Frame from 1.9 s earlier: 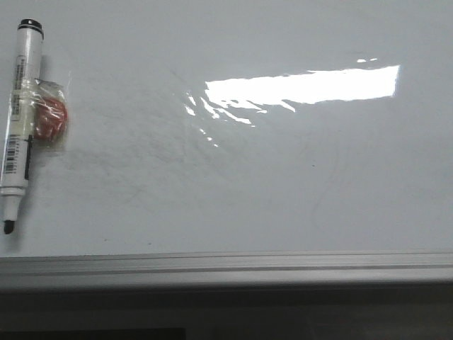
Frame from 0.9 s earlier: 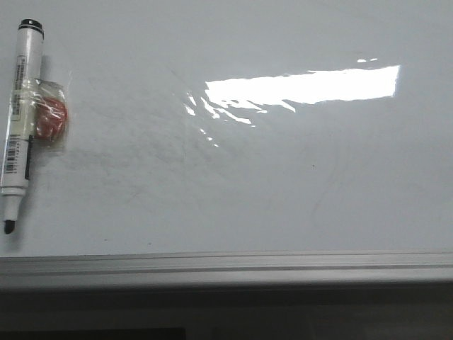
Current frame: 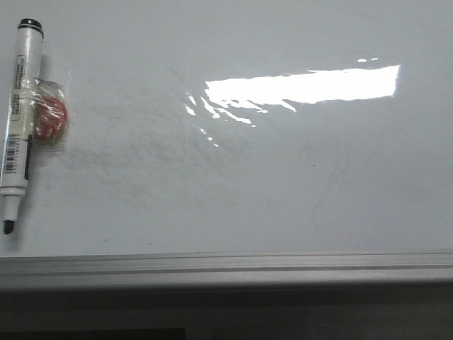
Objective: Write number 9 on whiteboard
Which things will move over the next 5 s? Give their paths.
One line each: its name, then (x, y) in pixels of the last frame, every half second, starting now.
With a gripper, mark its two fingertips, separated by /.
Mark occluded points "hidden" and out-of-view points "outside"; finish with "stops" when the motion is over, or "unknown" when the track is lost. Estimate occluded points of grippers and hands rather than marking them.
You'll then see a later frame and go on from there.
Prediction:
white marker with taped red magnet: (27, 120) (27, 120) (28, 120) (29, 120) (31, 120) (39, 119) (53, 108) (77, 117) (79, 115) (82, 108) (84, 101)
left gripper: outside outside outside outside (25, 115)/(7, 116) (45, 138)/(24, 130) (57, 149)/(33, 127) (68, 179)/(46, 140) (76, 171)/(54, 130) (79, 165)/(56, 123) (82, 159)/(59, 116)
right gripper: outside outside outside outside outside outside (239, 41)/(292, 41) (68, 38)/(155, 34) (29, 83)/(110, 65) (54, 67)/(121, 56) (79, 52)/(133, 46)

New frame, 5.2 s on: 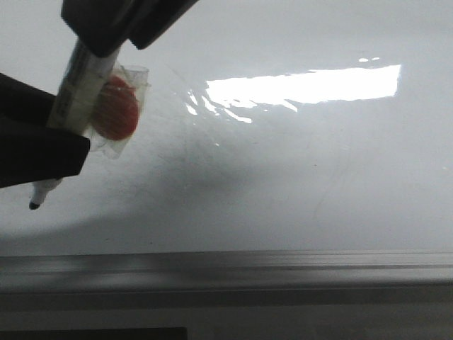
white marker with taped red magnet: (85, 98) (168, 49) (251, 0) (248, 0) (254, 50) (228, 64) (163, 57) (142, 77) (113, 78) (67, 79) (51, 110)
left gripper: (84, 157)/(59, 113) outside outside outside outside outside (70, 92)/(54, 52) (111, 138)/(93, 93) (101, 140)/(80, 108) (69, 125)/(48, 112) (61, 146)/(39, 141)
right gripper: (89, 45)/(137, 42) outside outside outside (289, 14)/(320, 18) (272, 21)/(306, 24) outside (171, 8)/(216, 18) (172, 2)/(215, 13) (203, 0)/(235, 11) (209, 0)/(239, 11)

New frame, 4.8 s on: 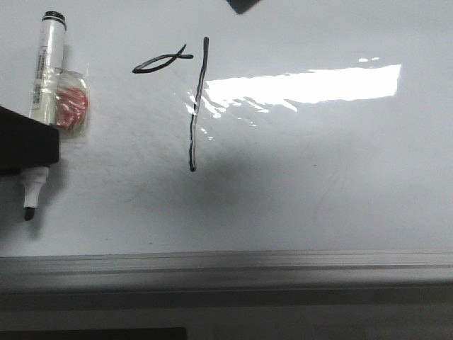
left gripper: (57, 145)/(37, 138) (66, 148)/(42, 144) (68, 111)/(45, 118) outside outside outside outside outside outside outside outside

